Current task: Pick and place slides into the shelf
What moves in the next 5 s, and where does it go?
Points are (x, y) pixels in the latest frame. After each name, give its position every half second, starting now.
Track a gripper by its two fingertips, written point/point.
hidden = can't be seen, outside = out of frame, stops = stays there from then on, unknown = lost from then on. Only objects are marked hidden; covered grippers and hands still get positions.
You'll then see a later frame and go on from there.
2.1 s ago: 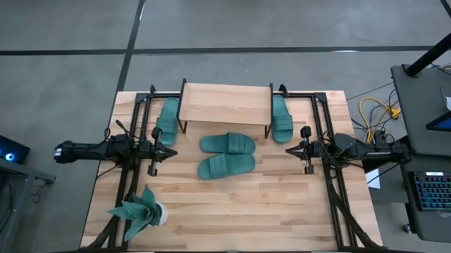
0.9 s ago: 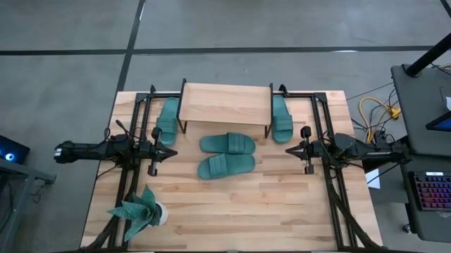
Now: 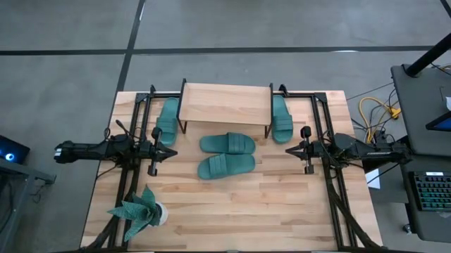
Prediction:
robot's left gripper: (178, 154)/(178, 154) (178, 154)/(178, 154) (177, 149)/(177, 149) (170, 138)/(170, 138) (182, 129)/(183, 135) (183, 122)/(186, 131) (187, 130)/(189, 138) stops
robot's right gripper: (285, 151)/(285, 151) (286, 149)/(286, 149) (289, 145)/(289, 145) (298, 138)/(298, 138) (293, 134)/(296, 124) (281, 134)/(283, 123) (274, 130)/(275, 120) (281, 131)/(284, 123) (285, 134)/(287, 127) (281, 142)/(283, 135) (281, 141)/(283, 133)

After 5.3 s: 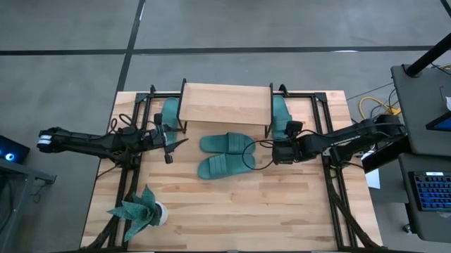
teal slide sandal: (282, 119) (282, 119) (281, 118) (280, 118) (279, 118) (280, 119) (282, 118) (285, 111) (288, 102) (285, 88) (271, 85)
robot's right gripper: (281, 141)/(283, 132) (284, 136)/(285, 127) (284, 131)/(285, 123) (284, 128)/(287, 120) (286, 125)/(288, 122) (290, 127)/(290, 127) (289, 123)/(289, 122) (292, 115)/(292, 115) (295, 108)/(296, 108) (294, 96)/(294, 96) (279, 91)/(280, 91)

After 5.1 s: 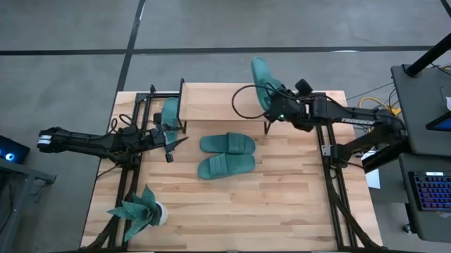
teal slide sandal: (268, 84) (254, 90) (253, 96) (253, 101) (254, 104) (254, 105) stops
robot's right gripper: (276, 91)/(276, 90) (261, 94)/(262, 94) (259, 101)/(260, 101) (262, 107)/(262, 107) (260, 110)/(261, 110) (262, 109)/(262, 109) (262, 110)/(263, 109) (259, 116)/(264, 110) (261, 116)/(265, 110) (259, 132)/(261, 125) (260, 146)/(261, 142)

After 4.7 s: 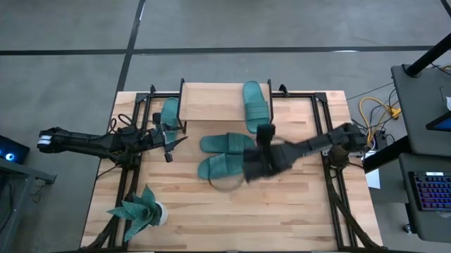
robot's right gripper: (258, 143)/(258, 137) (262, 142)/(262, 137) (261, 137)/(263, 131) (256, 136)/(258, 128) (258, 132)/(259, 126) (257, 129)/(258, 128) (256, 125)/(256, 124) (261, 125)/(261, 125) (261, 131)/(262, 129) (259, 135)/(262, 129) (259, 139)/(262, 131)

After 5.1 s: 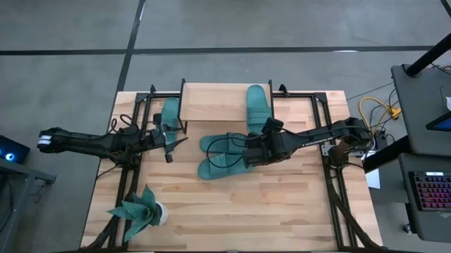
robot's left gripper: (185, 129)/(187, 137) (185, 129)/(187, 137) (185, 129)/(187, 136) (185, 128)/(188, 136) (194, 131)/(195, 139) (203, 152)/(202, 159) (206, 159)/(204, 165) (212, 155)/(209, 161) (217, 158)/(215, 163) (216, 160)/(216, 160) (214, 154)/(214, 155)
robot's right gripper: (259, 139)/(262, 131) (258, 141)/(261, 133) (223, 165)/(224, 154) (249, 162)/(250, 151) (258, 163)/(259, 152) stops

